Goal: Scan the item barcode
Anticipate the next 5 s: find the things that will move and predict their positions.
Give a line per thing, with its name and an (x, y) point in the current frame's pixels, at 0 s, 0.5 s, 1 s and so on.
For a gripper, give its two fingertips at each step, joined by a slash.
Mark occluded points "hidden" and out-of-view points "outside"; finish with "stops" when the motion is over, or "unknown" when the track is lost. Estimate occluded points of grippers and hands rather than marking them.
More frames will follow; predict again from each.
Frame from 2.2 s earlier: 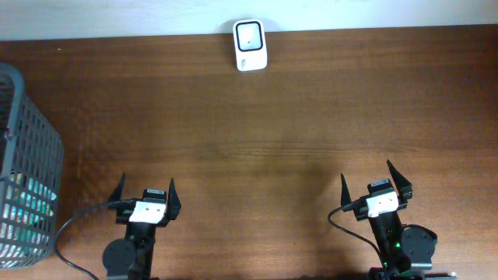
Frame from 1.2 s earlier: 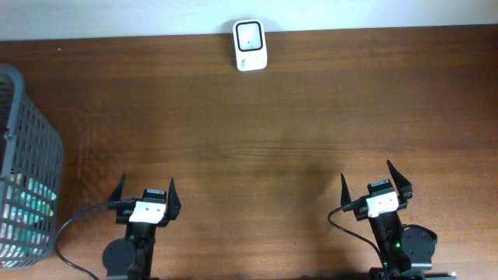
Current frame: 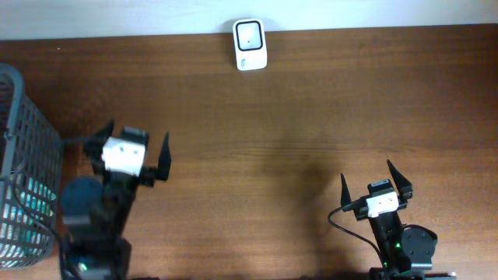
white tube with gold cap: hidden hidden hidden hidden hidden hidden hidden (113, 65) (226, 94) (287, 124) (310, 145)
robot's left gripper: (115, 120)/(166, 133) (105, 41)/(156, 55) outside outside/(12, 176) outside/(11, 193) (3, 210)/(4, 210) outside (129, 48)/(129, 48) (236, 81)/(237, 81) (306, 131)/(307, 131) (268, 77)/(307, 77)

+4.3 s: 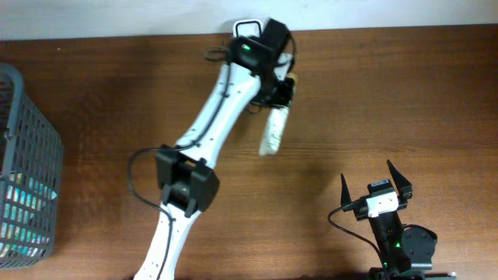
white tube with gold cap: (279, 115) (301, 137) (323, 158) (328, 163) stops
small teal tissue pack: hidden hidden hidden hidden hidden hidden (149, 92) (199, 113) (281, 148) (293, 152) (293, 152)
robot's left gripper: (284, 102)/(284, 102) (304, 136)/(340, 136) (53, 42)/(99, 16) outside (17, 208)/(38, 173) (24, 197)/(24, 196) (7, 74)/(8, 74) (245, 124)/(245, 124) (259, 130)/(295, 134) (20, 100)/(68, 69) outside

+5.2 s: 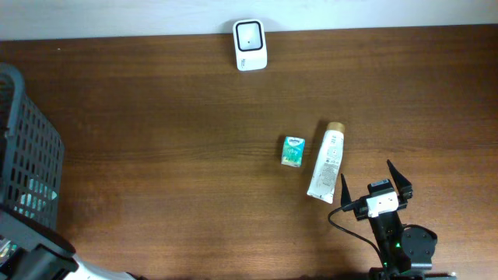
mint green pouch: (31, 202) (30, 201) (42, 174) (102, 85) (221, 142) (264, 181) stops
small teal tissue pack: hidden hidden hidden hidden (24, 240) (24, 240) hidden hidden hidden hidden (32, 192)
robot's left gripper: (13, 218)/(27, 179) (21, 210)/(30, 190) outside (105, 77)/(105, 77) (250, 154)/(258, 156) (152, 57)/(202, 63) outside outside/(13, 169) outside/(23, 198) outside/(1, 217) outside

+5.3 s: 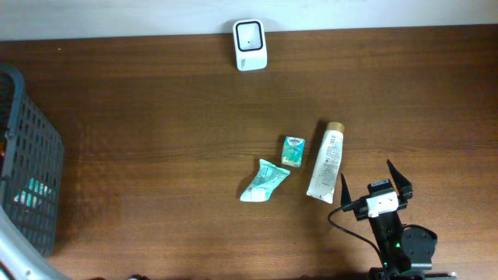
cream packet with blue edges: hidden (103, 106) (203, 152) stops
small teal tissue pack: (32, 192) hidden (32, 192) (32, 192) (33, 193) (35, 194) (35, 190) (37, 186) (38, 184) (39, 182) (41, 174)
robot's left gripper: outside (111, 112)/(111, 112) (196, 144)/(227, 152) (80, 71)/(131, 62) outside (11, 218)/(34, 184) (23, 195)/(23, 195) outside (11, 208)/(25, 171) (28, 191)/(29, 191) outside

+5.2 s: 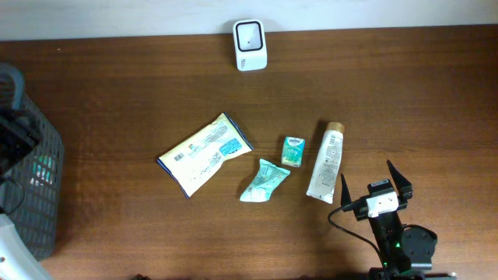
small teal tissue pack: (42, 170) (42, 170) (42, 170) (42, 170) (43, 170) (45, 169) (45, 169) (24, 158) (3, 130) (77, 97) (180, 149)
robot's left gripper: (7, 133)/(30, 113) (15, 155)/(51, 121) outside/(2, 117) outside/(6, 152) outside/(3, 154) outside outside/(24, 163) (39, 179)/(43, 176) outside (107, 103)/(107, 103) (153, 162)/(188, 155)

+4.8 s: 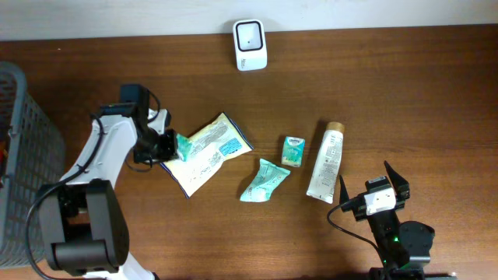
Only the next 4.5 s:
orange spaghetti packet: (2, 156) hidden (2, 156) (2, 156) (31, 158) (81, 161) (131, 164) (151, 166) stops
robot's left gripper: (170, 155)/(175, 154) (40, 102)/(99, 90) outside outside outside (50, 94)/(53, 94) (140, 185)/(160, 176) (20, 125)/(75, 109) (4, 142)/(60, 124) (4, 142)/(60, 124)
robot's right gripper: (342, 176)/(383, 162) (342, 176)/(383, 163) (342, 176)/(383, 163) (342, 176)/(383, 162) (342, 176)/(383, 163) (342, 176)/(383, 163) (342, 176)/(383, 163) (342, 176)/(383, 163) (343, 174)/(384, 160) (333, 166)/(371, 142)

